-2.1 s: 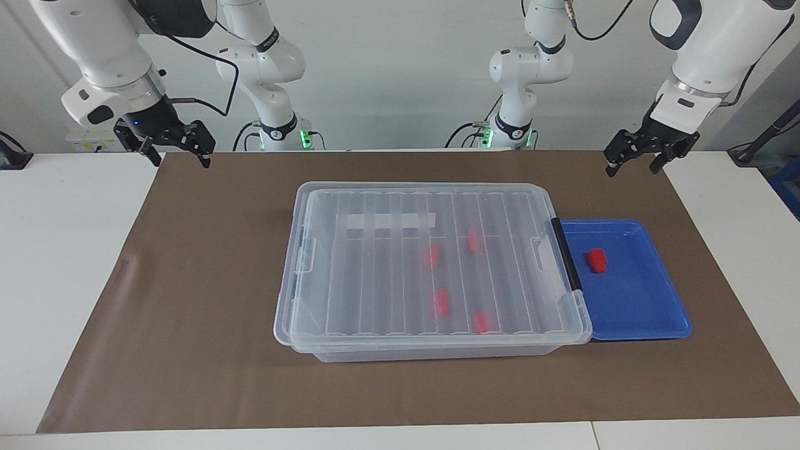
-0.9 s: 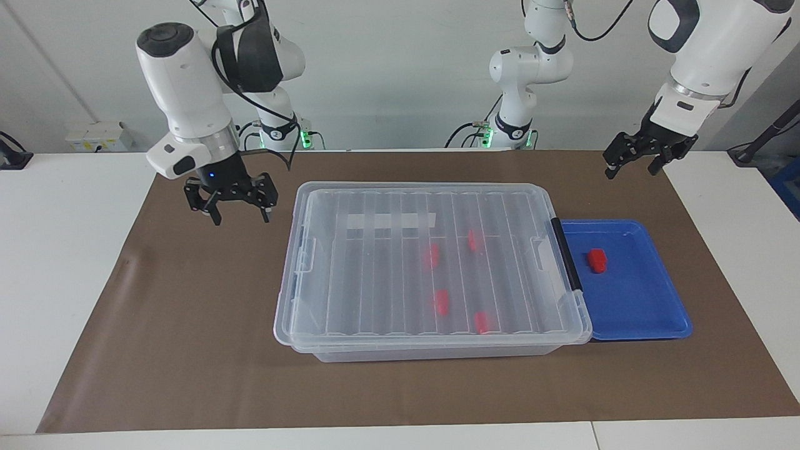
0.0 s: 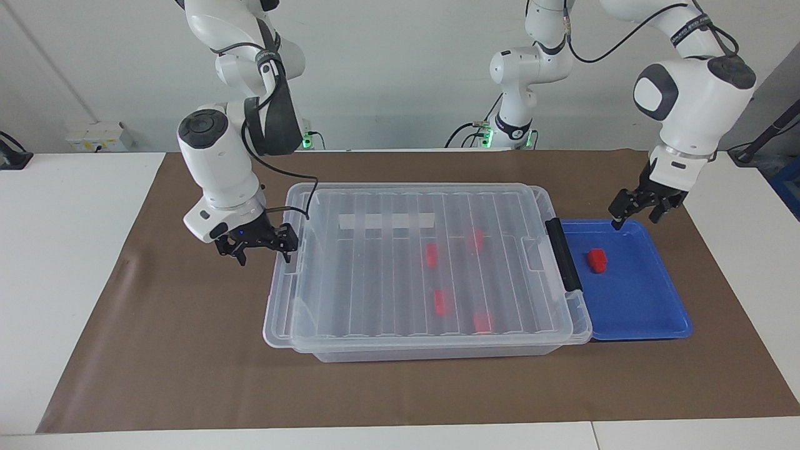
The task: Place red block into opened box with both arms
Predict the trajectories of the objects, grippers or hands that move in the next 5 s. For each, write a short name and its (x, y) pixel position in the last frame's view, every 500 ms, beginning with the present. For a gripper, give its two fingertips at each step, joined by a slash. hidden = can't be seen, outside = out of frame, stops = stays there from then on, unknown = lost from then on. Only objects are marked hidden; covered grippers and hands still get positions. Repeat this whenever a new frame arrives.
clear plastic box lid: (415, 261) (385, 261) (359, 261) (345, 260) (342, 260) stops
red block: (598, 260) (598, 260) (598, 260) (598, 260) (601, 261) (607, 255) (603, 233) (559, 229) (518, 248) (506, 274) (505, 286)
robot's left gripper: (618, 227)/(653, 220) (598, 255)/(630, 248) (585, 258)/(616, 252) (583, 259)/(613, 256) (592, 260)/(603, 259) (601, 254)/(613, 253) (596, 226)/(608, 224) (531, 225)/(543, 220) (508, 248)/(519, 244) (496, 275)/(508, 271) (497, 287)/(509, 283)
robot's right gripper: (245, 262)/(286, 260) (215, 263)/(257, 264) (187, 259)/(229, 261) (175, 254)/(219, 256) (174, 249)/(219, 251) (173, 248)/(218, 249) (170, 249)/(216, 248) (163, 250)/(209, 247) (158, 234)/(206, 233) (159, 178)/(205, 183) (162, 167)/(207, 172)

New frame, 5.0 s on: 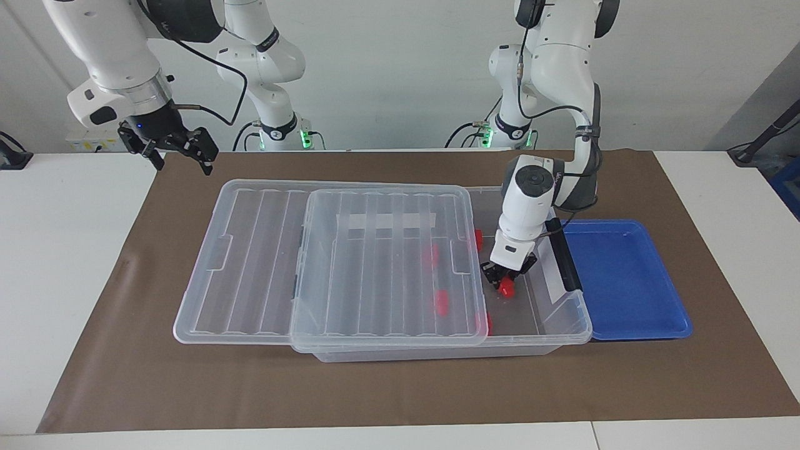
clear plastic box lid: (336, 260) (336, 260) (336, 260) (336, 260) (336, 260) (336, 260) (337, 260) (354, 260) (376, 260) (397, 260) (411, 260)
robot's left gripper: (497, 286)/(509, 283) (489, 285)/(517, 276) (497, 272)/(527, 260) (505, 252)/(533, 235) (552, 217)/(584, 201) (618, 181)/(658, 172) (613, 172)/(656, 164) (622, 177)/(662, 172) (599, 181)/(639, 178) stops
robot's right gripper: (162, 167)/(207, 172) (162, 168)/(207, 173) (163, 168)/(208, 173) (162, 173)/(205, 176) (163, 217)/(171, 217) (169, 279)/(169, 279) (181, 298)/(181, 298) (201, 300)/(201, 300) (226, 299)/(226, 299) (250, 297)/(250, 297) (267, 294)/(268, 294)

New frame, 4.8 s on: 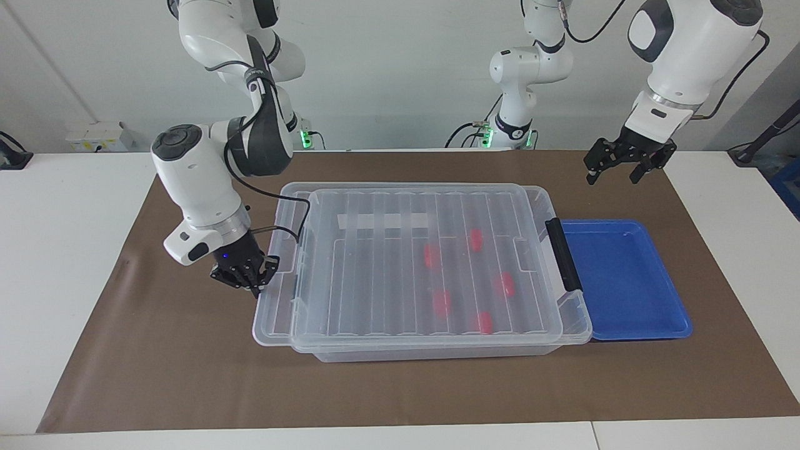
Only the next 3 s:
clear plastic box lid: (405, 260) (418, 259) (424, 259) stops
robot's right gripper: (260, 295)/(261, 295) (273, 293)/(274, 293) (279, 290)/(280, 290) (240, 277)/(259, 276) (177, 206)/(223, 206) (168, 169)/(214, 170) (168, 169)/(214, 170)

